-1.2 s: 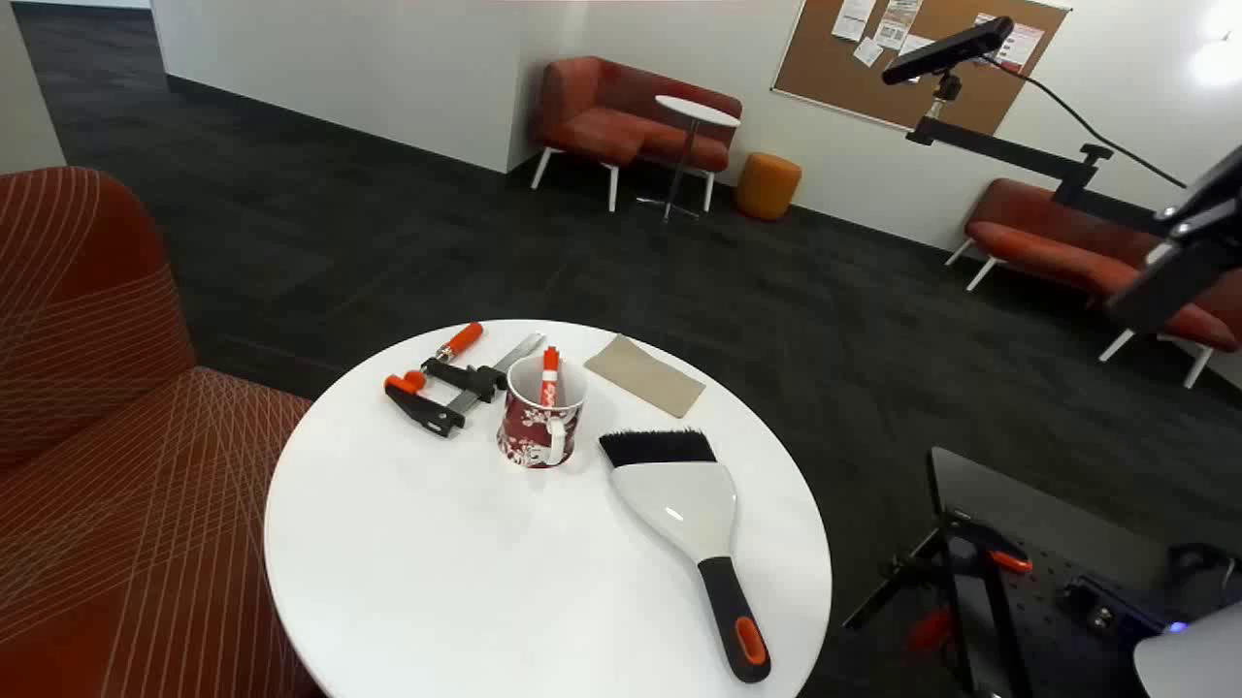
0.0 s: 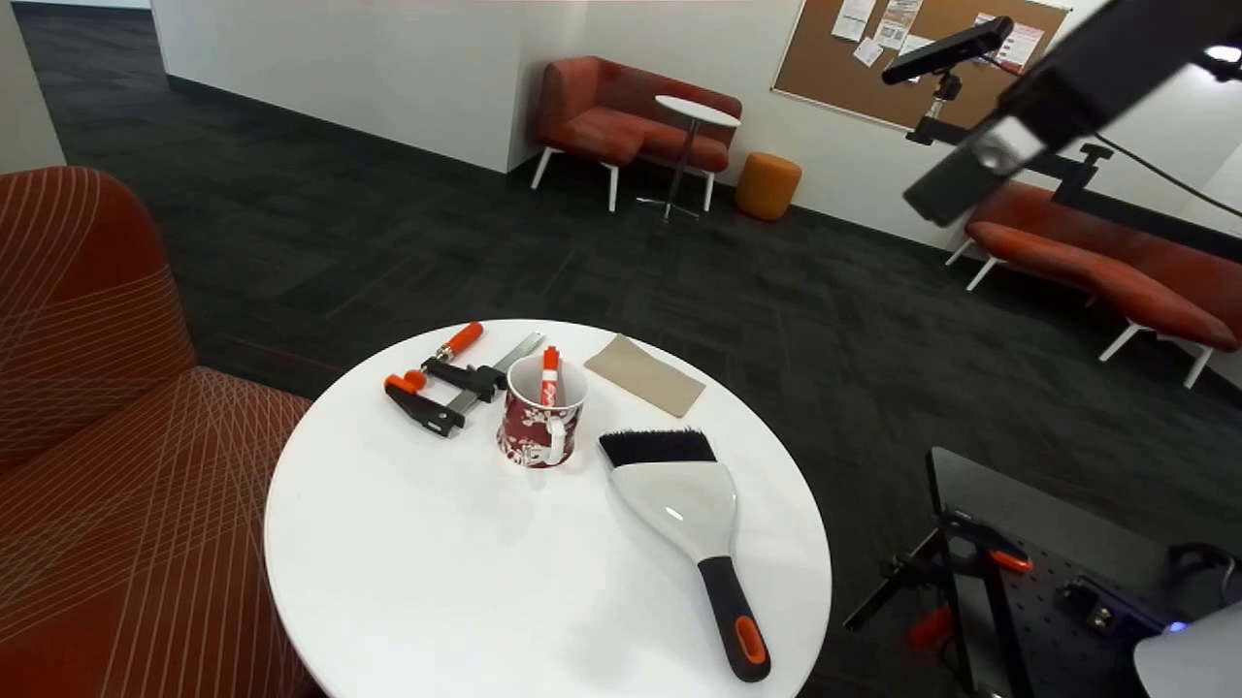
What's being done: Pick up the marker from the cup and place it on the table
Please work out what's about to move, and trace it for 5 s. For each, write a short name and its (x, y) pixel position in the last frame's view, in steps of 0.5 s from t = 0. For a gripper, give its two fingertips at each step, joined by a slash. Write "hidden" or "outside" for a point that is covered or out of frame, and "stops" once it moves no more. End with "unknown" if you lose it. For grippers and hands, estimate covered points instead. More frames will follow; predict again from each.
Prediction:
gripper: (912, 204)/(925, 207) (734, 227)/(671, 225) (650, 279)/(570, 279) (649, 283)/(570, 284) (645, 308)/(569, 309) (612, 339)/(554, 341) (604, 353)/(552, 356) (586, 362)/(540, 366) (573, 377)/(536, 381) (567, 383)/(534, 387) (566, 384)/(532, 388)

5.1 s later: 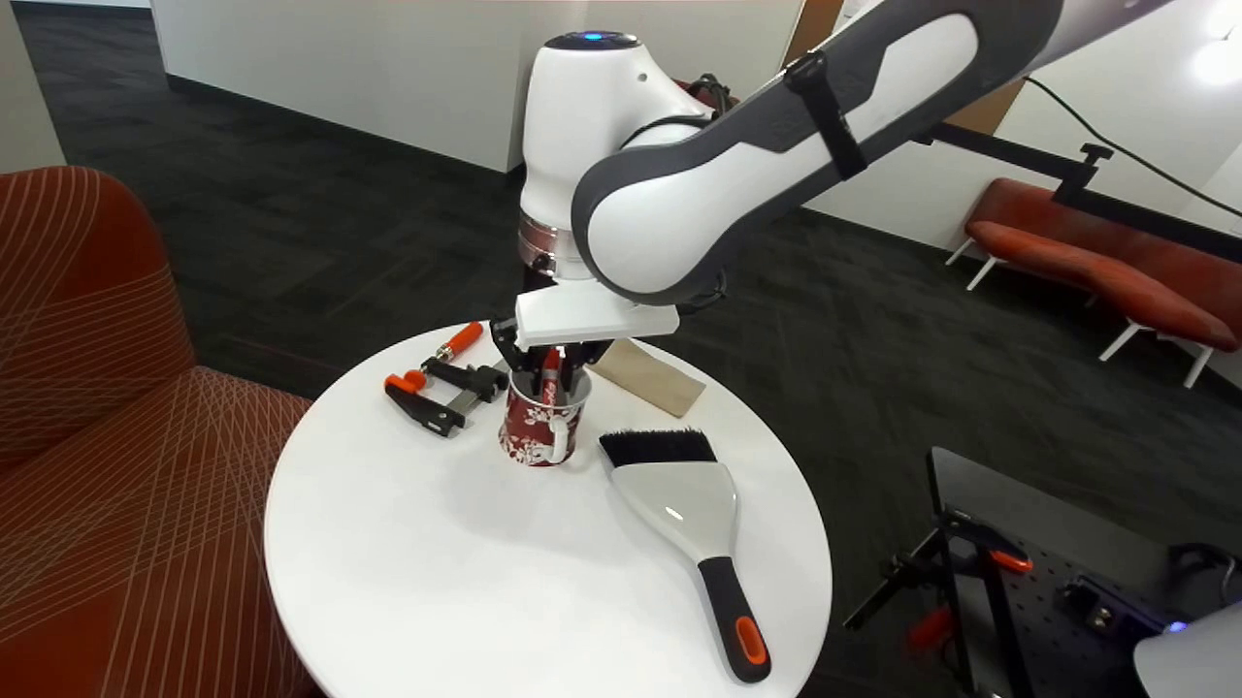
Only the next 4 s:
red and white marker: (547, 394) (543, 383) (532, 337) (537, 395) (547, 456) (566, 502) (556, 530) (550, 537) (542, 540)
gripper: (564, 385)/(534, 388) (549, 381)/(533, 384) (537, 321)/(520, 323) (537, 318)/(518, 321) (540, 418)/(523, 427) (554, 475)/(541, 488) (543, 504)/(531, 520) (540, 476)/(496, 530) (538, 456)/(478, 526)

